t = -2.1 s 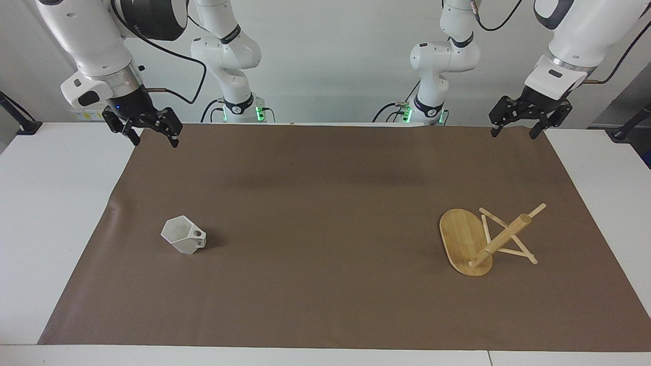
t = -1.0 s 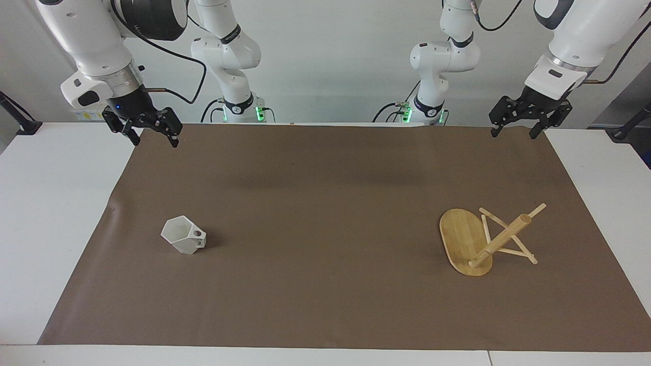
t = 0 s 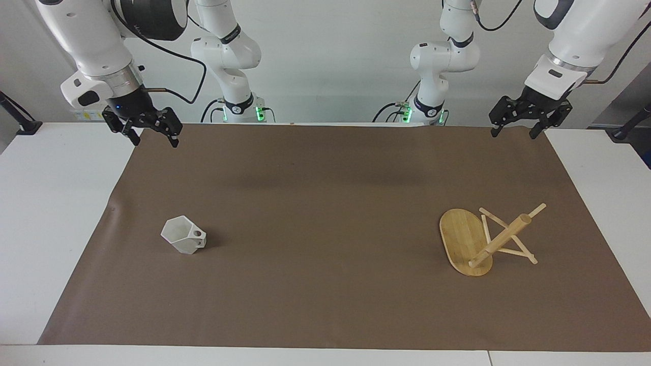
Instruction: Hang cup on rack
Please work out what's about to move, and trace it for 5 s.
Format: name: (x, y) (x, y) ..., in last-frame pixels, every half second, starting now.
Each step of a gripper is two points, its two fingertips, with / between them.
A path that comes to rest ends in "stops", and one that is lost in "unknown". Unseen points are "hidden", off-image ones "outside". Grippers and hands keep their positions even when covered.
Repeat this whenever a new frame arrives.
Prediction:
robot's right gripper: (139, 143)/(175, 145) (141, 143)/(176, 145) (143, 145)/(176, 147) (136, 159)/(170, 162) (140, 198)/(173, 201) (152, 223)/(184, 225) (151, 228)/(184, 227) (150, 234)/(182, 234) (151, 233)/(183, 233) (148, 233)/(178, 234) (152, 234)/(176, 235)

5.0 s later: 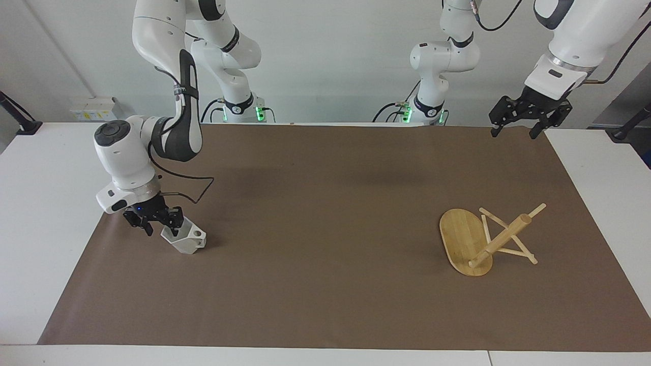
white hexagonal cup: (183, 235) (183, 235) (182, 234) (184, 232) (188, 226) (203, 218) (243, 198) (280, 186) (298, 173) (305, 158) (314, 146)
robot's left gripper: (496, 133)/(532, 135) (496, 133)/(532, 135) (496, 133)/(532, 135) (496, 133)/(532, 135) (496, 133)/(532, 135) (496, 133)/(532, 135) (496, 133)/(532, 135) (496, 133)/(532, 135) (495, 133)/(531, 135) (485, 133)/(519, 131) (453, 128)/(480, 120)
robot's right gripper: (151, 234)/(176, 235) (159, 236)/(170, 236) (165, 236)/(166, 236) (165, 235)/(167, 235) (170, 229)/(171, 229) (186, 221)/(187, 221) (226, 204)/(227, 204) (264, 191)/(266, 191) (280, 179)/(281, 179) (286, 165)/(287, 164) (296, 155)/(297, 154)

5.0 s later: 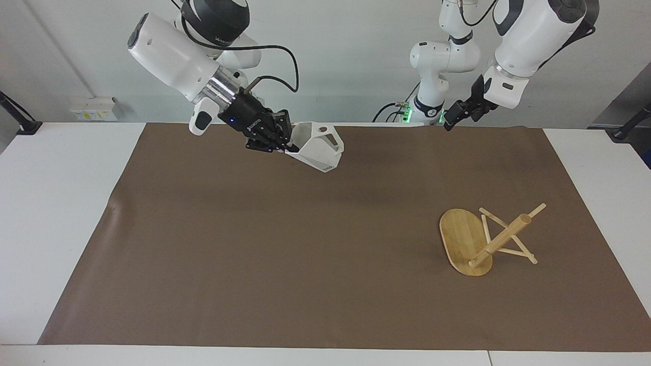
white hexagonal cup: (315, 145) (340, 147) (369, 151) (383, 152) (392, 149) (397, 147) stops
robot's left gripper: (450, 128)/(476, 119) (435, 132)/(439, 113) (437, 150)/(427, 125) (432, 174)/(421, 147) (416, 177)/(408, 150) (414, 176)/(406, 148) (407, 173)/(402, 152) (407, 172)/(402, 153) (407, 171)/(402, 152) (408, 172)/(404, 153) (411, 174)/(407, 155)
robot's right gripper: (296, 154)/(297, 154) (326, 153)/(328, 153) (347, 159)/(348, 158) (362, 160)/(363, 159) (375, 156)/(376, 156) (378, 155)/(379, 154) (377, 156)/(379, 155) (378, 155)/(379, 155) (371, 159)/(385, 150) (364, 160)/(388, 145) (361, 160)/(389, 143)

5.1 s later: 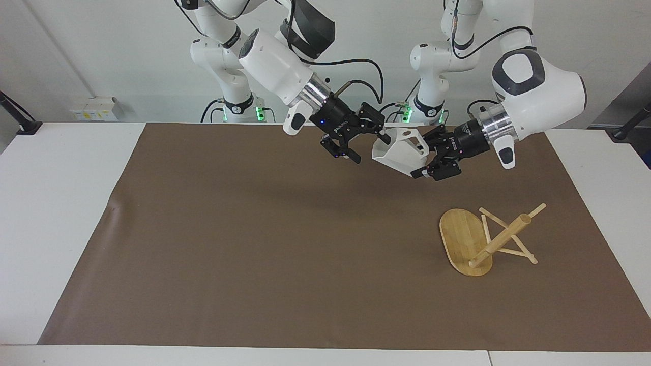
white hexagonal cup: (401, 151) (418, 163) (429, 186) (446, 208) (452, 213) (459, 217) (467, 221) (474, 225) (481, 227) (483, 228) (484, 234)
robot's left gripper: (413, 175)/(409, 156) (433, 182)/(426, 162) (447, 197)/(433, 177) (462, 212)/(444, 194) (466, 215)/(447, 198) (472, 217)/(452, 201) (478, 220)/(457, 206) (483, 222)/(462, 210) (488, 223)/(466, 212) (490, 224)/(468, 213) (508, 222)/(476, 208)
robot's right gripper: (361, 160)/(389, 143) (360, 161)/(388, 143) (337, 175)/(366, 160) (296, 197)/(326, 185) (247, 207)/(277, 197) (203, 206)/(237, 197) (174, 202)/(209, 188) (150, 200)/(186, 186) (131, 196)/(166, 187) (117, 190)/(150, 187) (111, 185)/(144, 185)

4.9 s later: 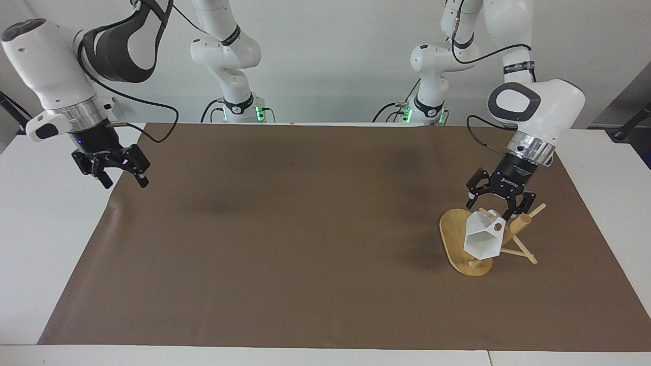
robot's left gripper: (503, 223)/(471, 208) (537, 213)/(502, 197) (554, 205)/(517, 186) (561, 191)/(539, 170) (547, 178)/(556, 162) (514, 153)/(544, 148) (495, 133)/(531, 133) (493, 138)/(529, 138) stops
robot's right gripper: (111, 187)/(144, 186) (113, 174)/(146, 176) (117, 159)/(151, 161) (127, 151)/(162, 152) (140, 140)/(177, 139) (146, 134)/(182, 132) (149, 128)/(184, 126) (136, 140)/(172, 139) (133, 150)/(170, 149) (136, 150)/(172, 149) (139, 150)/(176, 149)

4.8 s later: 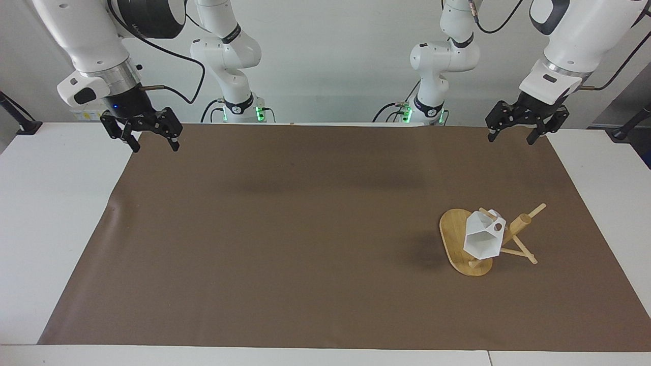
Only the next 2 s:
robot's right gripper: (139, 150)/(175, 149) (133, 148)/(169, 148) stops

